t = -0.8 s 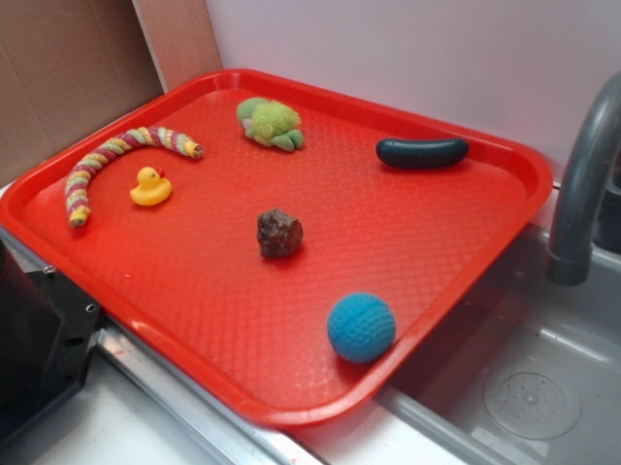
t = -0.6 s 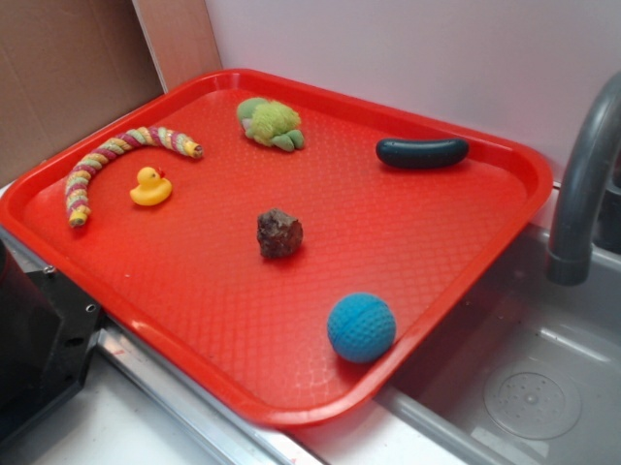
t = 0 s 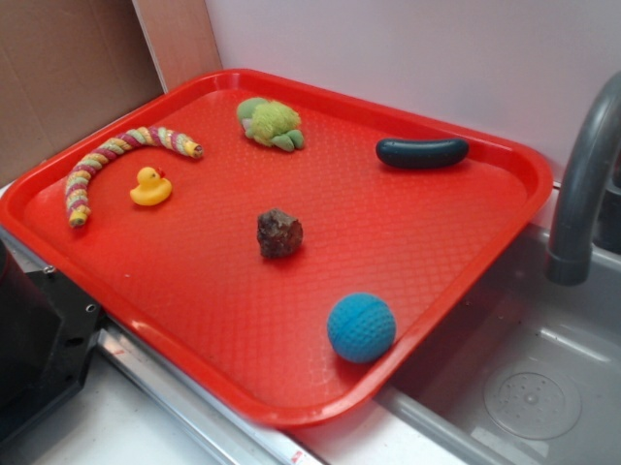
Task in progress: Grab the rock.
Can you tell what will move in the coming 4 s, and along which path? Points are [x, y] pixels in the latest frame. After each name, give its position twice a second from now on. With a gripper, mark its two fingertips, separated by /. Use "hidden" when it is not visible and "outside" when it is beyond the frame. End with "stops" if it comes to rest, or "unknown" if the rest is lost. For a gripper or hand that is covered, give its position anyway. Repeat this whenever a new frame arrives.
brown rock: [279, 233] [279, 233] [279, 233] [279, 233] [279, 233] [279, 233] [279, 233] [280, 195] [282, 130]
robot's right gripper: outside outside outside [321, 19]/[390, 48] [244, 134]/[289, 177] [251, 168]/[294, 208] [259, 188]/[305, 226] [265, 228]/[301, 258] [268, 147]/[313, 170]

